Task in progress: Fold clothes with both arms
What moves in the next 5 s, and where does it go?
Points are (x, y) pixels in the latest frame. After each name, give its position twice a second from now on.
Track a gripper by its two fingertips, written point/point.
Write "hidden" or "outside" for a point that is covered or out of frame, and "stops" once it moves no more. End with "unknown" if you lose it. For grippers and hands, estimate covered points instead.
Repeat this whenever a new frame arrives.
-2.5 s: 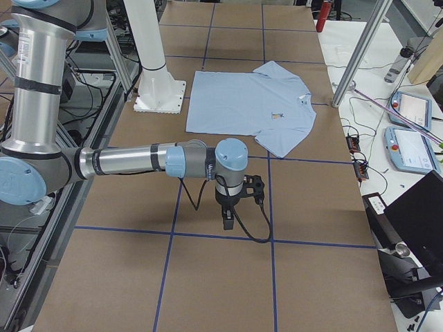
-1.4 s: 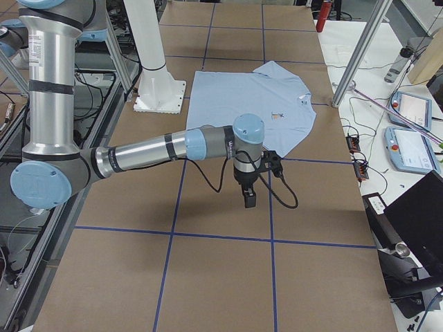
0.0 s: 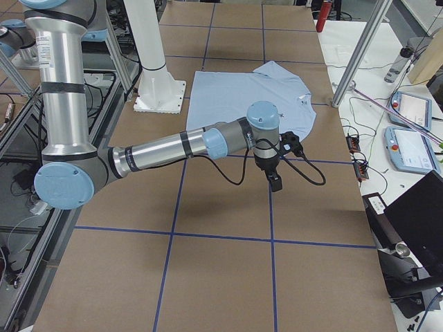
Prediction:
robot's right gripper: (264, 170)/(275, 190) (268, 162)/(276, 181) (289, 147)/(294, 166) (288, 140)/(290, 153) (282, 148)/(283, 156) (281, 153)/(282, 159) (282, 155)/(282, 155) (286, 143)/(286, 143) (285, 131)/(285, 132) (280, 120)/(280, 120) (277, 117)/(277, 117)

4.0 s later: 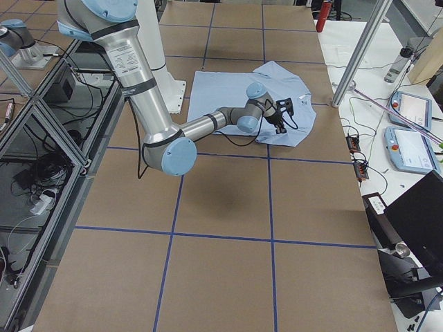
robot's left gripper: outside outside outside outside outside outside outside outside outside/(269, 1) (276, 26)/(274, 30) (275, 49)/(276, 52)
robot's right gripper: (285, 132)/(285, 133) (280, 120)/(280, 120) (277, 117)/(277, 117) (277, 117)/(277, 117) (278, 117)/(278, 117) (280, 116)/(280, 116) (284, 108)/(282, 116) (293, 104)/(294, 117) (304, 116)/(309, 132) (305, 135)/(312, 154) (304, 139)/(310, 158)

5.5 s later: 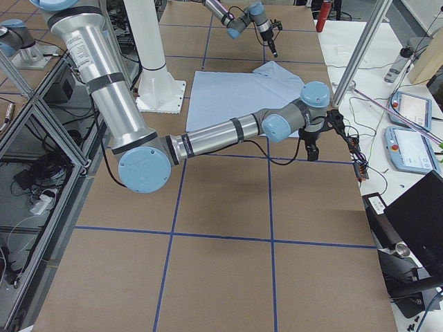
robot's left gripper: (275, 55)/(276, 58) (274, 59)/(275, 62) (272, 61)/(272, 64) (272, 63)/(272, 64) (274, 63)/(274, 63) (270, 71)/(270, 71) (270, 79)/(270, 79) (273, 81)/(273, 81) (275, 83)/(275, 83) (273, 79)/(274, 83) (263, 64)/(263, 71)
robot's right gripper: (304, 140)/(310, 159) (304, 140)/(310, 159) (304, 140)/(310, 159) (304, 140)/(310, 159) (304, 140)/(310, 159) (304, 140)/(310, 159) (304, 140)/(310, 159) (304, 140)/(310, 159) (303, 140)/(309, 160) (302, 142)/(308, 161) (287, 133)/(289, 152)

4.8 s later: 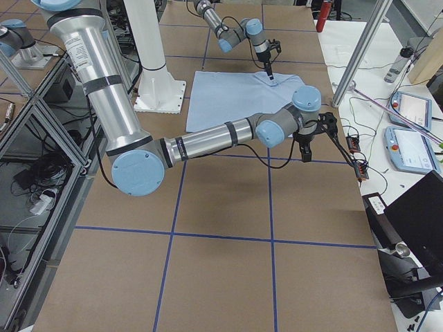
robot's left gripper: (268, 71)/(269, 78) (255, 57)/(255, 63) (233, 54)/(232, 59) (214, 65)/(215, 69) (199, 71)/(200, 74) (195, 72)/(195, 75) stops
robot's right gripper: (297, 138)/(301, 158) (265, 125)/(265, 143) (227, 115)/(223, 131) (205, 110)/(199, 124) (202, 111)/(196, 124) (202, 112)/(196, 125) (202, 113)/(196, 125) stops

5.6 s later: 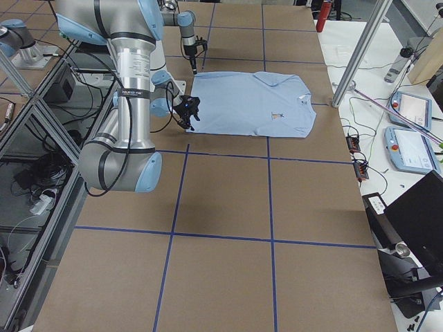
robot's left gripper: (195, 75)/(195, 75) (195, 75)/(195, 76) (195, 76)/(195, 76) (195, 76)/(195, 76) (195, 76)/(195, 76) (194, 73)/(194, 73) (187, 49)/(187, 49) (197, 38)/(197, 38) (222, 33)/(222, 33) (238, 36)/(238, 36) (253, 44)/(253, 44)
robot's right gripper: (198, 122)/(193, 131) (195, 125)/(190, 132) (192, 125)/(188, 132) (192, 127)/(189, 133) (191, 130)/(190, 132) (191, 126)/(190, 126) (185, 103)/(185, 104) (191, 96)/(191, 96) (217, 94)/(217, 95) (243, 97)/(243, 97) (261, 102)/(261, 102)

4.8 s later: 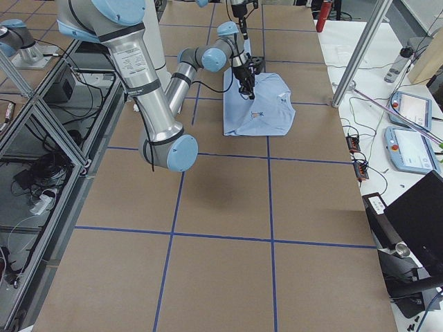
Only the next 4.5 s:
robot's left gripper: (247, 41)/(247, 41) (259, 48)/(259, 48) (270, 61)/(270, 61) (274, 69)/(274, 69) (273, 68)/(273, 69) (259, 64)/(257, 70) (240, 69)/(239, 76) (236, 73)/(235, 78) (235, 73)/(234, 77) (232, 73)/(231, 76)
robot's right gripper: (254, 99)/(254, 100) (269, 106)/(269, 106) (275, 117)/(275, 117) (276, 125)/(276, 125) (276, 123)/(274, 127) (277, 115)/(275, 126) stops

